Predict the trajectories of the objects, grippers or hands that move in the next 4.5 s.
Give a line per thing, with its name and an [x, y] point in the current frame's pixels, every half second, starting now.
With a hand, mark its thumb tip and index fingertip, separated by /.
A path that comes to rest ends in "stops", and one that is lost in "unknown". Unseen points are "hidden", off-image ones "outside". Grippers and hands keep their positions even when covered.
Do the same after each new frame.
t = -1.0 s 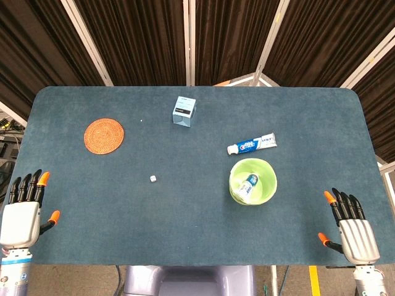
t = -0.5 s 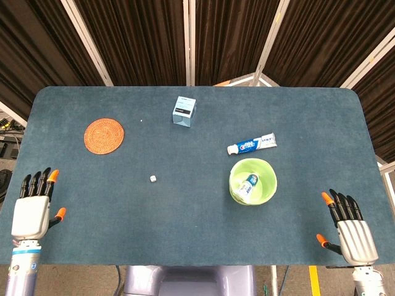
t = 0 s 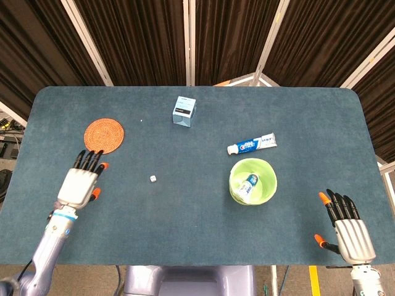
small white die: [153, 179] [153, 179] [153, 179] [153, 179] hidden hidden [154, 175] [154, 176] [159, 193] [164, 203]
left robot hand: [99, 189]/[107, 164] [138, 183]/[152, 162] [149, 183]/[163, 167] [151, 181]/[164, 169] [152, 180]/[164, 171] [152, 179]/[162, 172] [152, 178]/[161, 171] [149, 174]/[160, 161] [135, 171]/[152, 144] [113, 186]/[124, 157]
right robot hand: [316, 236]/[320, 194] [320, 232]/[327, 190] [323, 231]/[331, 189] [322, 231]/[330, 189] [323, 231]/[331, 188] [322, 231]/[330, 189] [322, 231]/[329, 189] [319, 235]/[325, 193] stops

